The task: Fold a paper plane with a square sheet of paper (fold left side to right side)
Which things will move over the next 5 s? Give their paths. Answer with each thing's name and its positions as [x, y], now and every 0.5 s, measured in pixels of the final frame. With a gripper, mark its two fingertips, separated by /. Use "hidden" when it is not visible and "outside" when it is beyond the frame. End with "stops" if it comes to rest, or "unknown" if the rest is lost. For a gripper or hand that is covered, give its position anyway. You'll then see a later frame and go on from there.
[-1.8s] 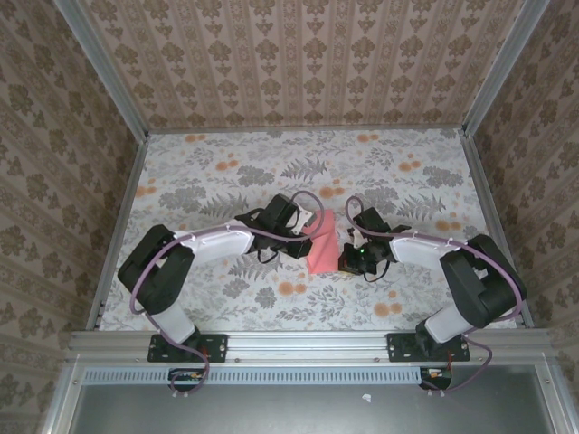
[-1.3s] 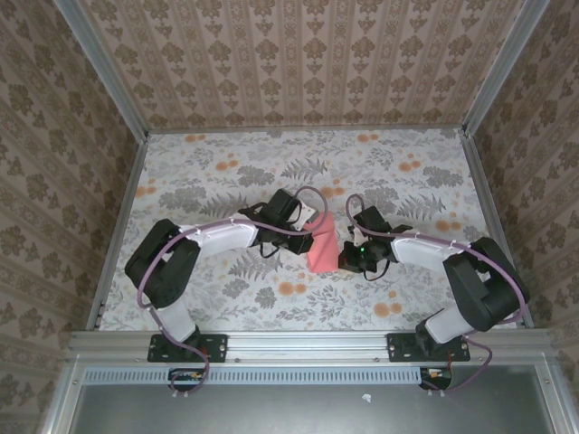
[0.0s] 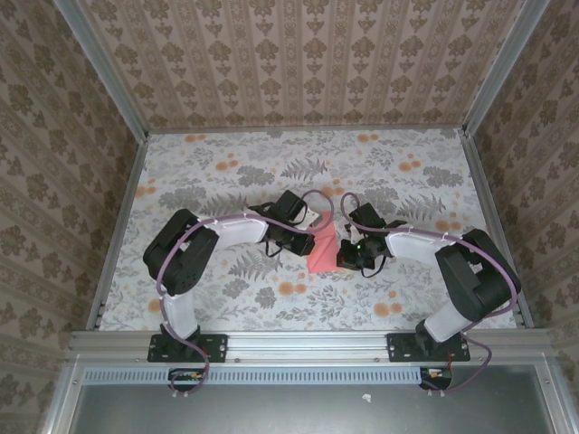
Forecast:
robot's left gripper: [309, 249]/[310, 249] [309, 249]/[309, 249] [308, 249]/[309, 249] [310, 249]/[311, 250] [311, 250]/[312, 250] [311, 250]/[312, 250] [312, 250]/[312, 250] [308, 247]/[313, 250] [311, 251]/[315, 253] [317, 261]/[321, 262] [315, 266]/[319, 267]
robot's right gripper: [338, 266]/[339, 266] [339, 266]/[339, 266] [339, 266]/[339, 266] [337, 261]/[337, 261] [322, 240]/[322, 240] [320, 242]/[320, 242] [322, 245]/[322, 245] stops

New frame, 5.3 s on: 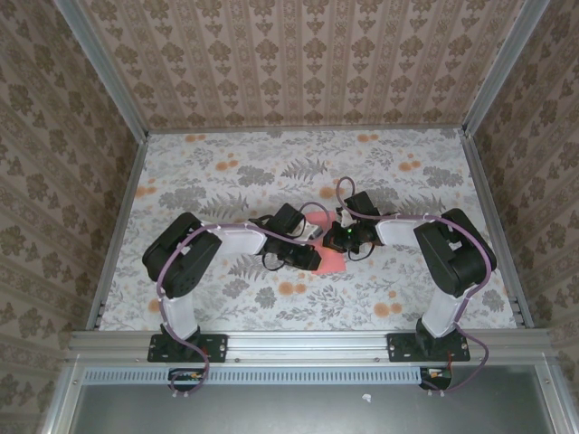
robot's right gripper: [323, 246]/[324, 246] [329, 251]/[329, 251] [323, 258]/[323, 258] [325, 255]/[325, 255] [332, 248]/[332, 248] [341, 237]/[341, 237] [338, 231]/[338, 231] [328, 251]/[328, 251] stops

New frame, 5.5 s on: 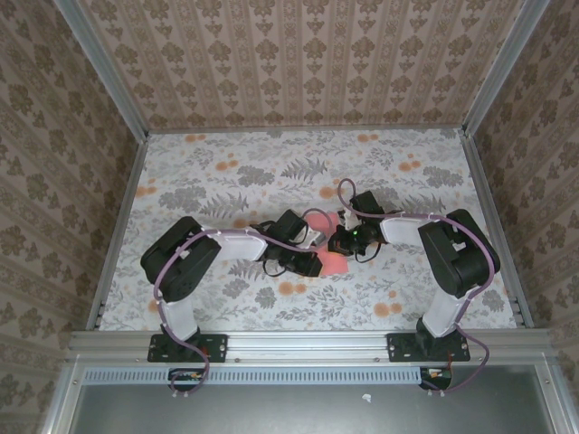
robot's right gripper: [329, 251]/[329, 251] [329, 251]/[329, 251] [328, 251]/[328, 252] [328, 251]/[328, 251] [329, 252]/[329, 252] [327, 263]/[327, 263] [325, 266]/[325, 266] [323, 262]/[323, 262] [322, 263]/[323, 263] [324, 261]/[324, 261] [332, 247]/[332, 247]

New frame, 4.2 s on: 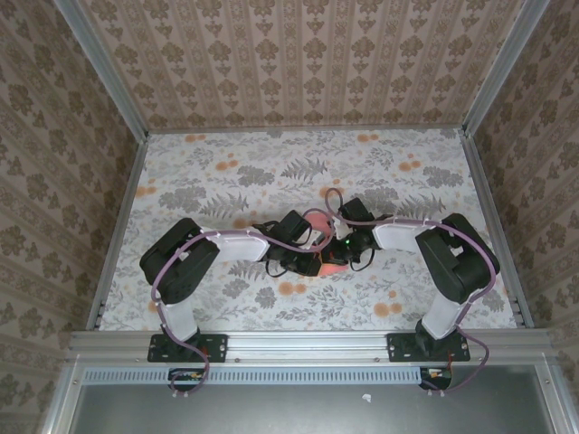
pink paper sheet: [326, 243] [325, 242] [325, 242] [324, 244] [324, 244] [323, 244] [322, 244] [321, 243] [315, 222] [307, 189] [299, 156]
robot's left gripper: [316, 272]/[317, 273] [316, 272]/[317, 273] [315, 272]/[316, 273] [310, 271]/[313, 272] [295, 242]/[306, 243] [313, 245]/[320, 246] [310, 246]/[311, 247] [307, 244]/[310, 245] [270, 226]/[290, 224] [275, 191]/[288, 195] [289, 180]/[297, 184]
robot's right gripper: [322, 262]/[322, 262] [327, 255]/[328, 255] [335, 244]/[335, 244] [342, 237]/[342, 237] [339, 230]/[351, 236] [337, 231]/[352, 239] [330, 241]/[345, 248] [319, 245]/[327, 248] [322, 222]/[322, 222] [319, 165]/[319, 165] [304, 163]/[304, 163]

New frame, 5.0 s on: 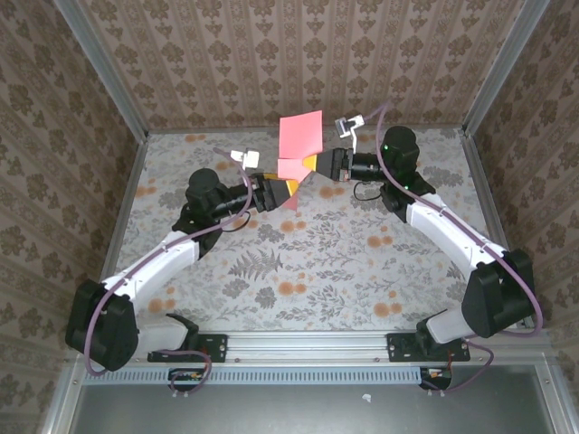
pink paper sheet: [299, 156] [301, 164] [309, 180] [296, 205] [276, 231] [287, 238] [289, 237] stops
robot's left gripper: [289, 179]/[297, 184] [294, 181]/[296, 182] [302, 198]/[303, 198] [282, 226]/[283, 226] [270, 242]/[270, 242] [287, 248]/[300, 254] [288, 225]/[308, 226] [258, 235]/[274, 229] [264, 244]/[280, 237] [280, 240]/[285, 238] [285, 238]/[285, 238]
robot's right gripper: [304, 163]/[304, 163] [305, 167]/[305, 167] [334, 170]/[344, 172] [381, 189]/[415, 197] [389, 191]/[424, 199] [385, 194]/[419, 201] [359, 207]/[380, 211] [303, 220]/[312, 222] [292, 214]/[301, 215] [292, 214]/[302, 215] [304, 240]/[327, 230]

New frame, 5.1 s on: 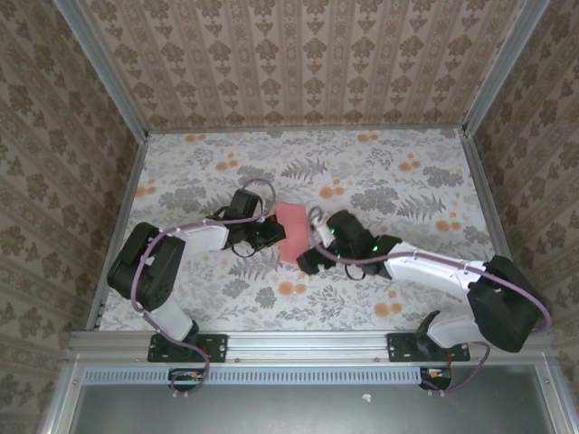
robot's left gripper: [285, 237]/[285, 237] [285, 236]/[286, 236] [285, 237]/[285, 237] [263, 232]/[273, 226] [281, 217]/[286, 215] [288, 231]/[292, 230] [288, 231]/[292, 230] [290, 232]/[293, 231] [290, 231]/[293, 231] [290, 224]/[295, 222] [292, 225]/[295, 225]
robot's right gripper: [300, 258]/[324, 242] [284, 281]/[299, 255] [281, 262]/[284, 256] [289, 259]/[289, 259] [287, 258]/[287, 258] [289, 257]/[289, 257] [292, 251]/[292, 251] [299, 242]/[299, 242] stops

